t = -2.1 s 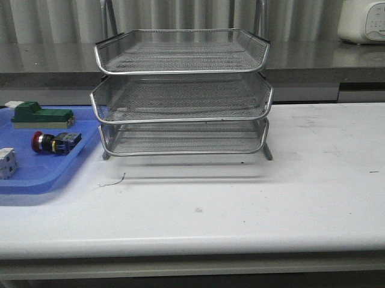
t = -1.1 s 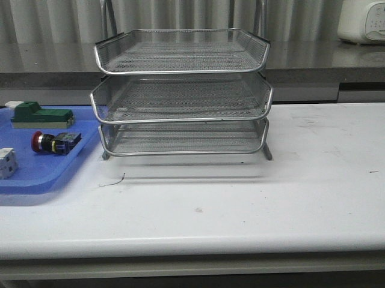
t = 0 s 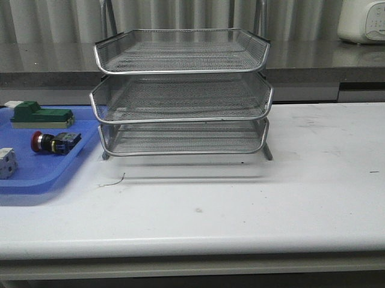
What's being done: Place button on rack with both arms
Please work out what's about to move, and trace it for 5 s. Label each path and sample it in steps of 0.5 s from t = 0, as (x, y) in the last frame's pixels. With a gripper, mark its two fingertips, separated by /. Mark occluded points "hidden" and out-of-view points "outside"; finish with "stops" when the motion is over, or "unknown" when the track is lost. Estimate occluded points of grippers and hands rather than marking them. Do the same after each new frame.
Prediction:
silver wire mesh tray: (182, 97) (182, 97) (182, 97) (182, 97) (182, 97) (182, 97) (181, 97) (182, 101) (181, 109) (181, 112) (181, 115)
right gripper: outside outside (327, 74)/(382, 92) (283, 80)/(312, 94) (260, 90)/(280, 102) (254, 101)/(269, 107) (254, 103)/(265, 103) (263, 108)/(271, 109) (268, 118)/(274, 122) (272, 123)/(278, 128) (276, 126)/(282, 133)

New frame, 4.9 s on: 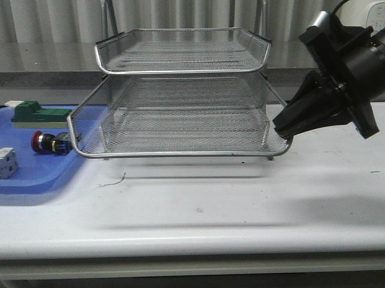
left gripper: outside outside outside outside outside outside outside outside outside (1, 73)/(0, 67) (42, 115)/(37, 108)
right gripper: (275, 127)/(282, 133) (281, 126)/(288, 133) (302, 147)/(319, 161) (306, 35)/(323, 50) (338, 5)/(353, 14) outside outside outside outside outside outside

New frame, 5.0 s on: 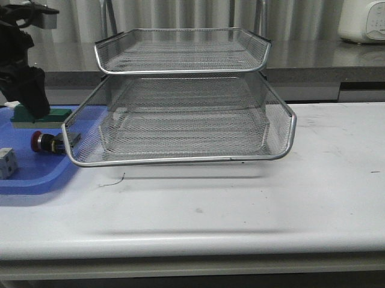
red mushroom push button: (56, 143) (56, 143) (56, 143) (56, 142) (45, 126) (21, 76) (42, 32) (113, 23) (172, 79) (179, 97) (179, 113)
left gripper: (43, 116)/(38, 110) (56, 152)/(52, 142) (60, 159)/(55, 146) (59, 158)/(55, 149) (48, 140)/(44, 134) (23, 91)/(20, 85) (44, 47)/(41, 42) (119, 39)/(113, 34) (177, 96)/(170, 91) (183, 114)/(177, 108) (184, 118)/(175, 112)

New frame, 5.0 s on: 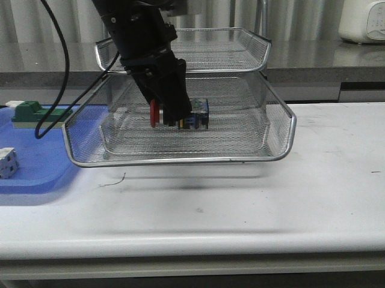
left gripper: (184, 118)/(174, 112) (173, 102)/(158, 97) (131, 65)/(112, 61) (49, 49)/(34, 49) outside outside outside outside outside outside outside

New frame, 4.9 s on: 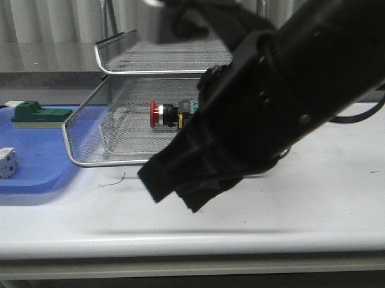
red mushroom push button: (179, 115) (179, 114) (181, 101) (182, 90) hidden hidden (182, 88) stops
silver wire mesh tray: (179, 118) (179, 118) (182, 105) (182, 96) stops
right gripper: (147, 188)/(191, 208) (115, 188)/(168, 209) (125, 154)/(172, 178) (131, 128)/(173, 154) (128, 112)/(174, 150) (196, 79)/(228, 108) (268, 51)/(283, 67) outside outside outside outside

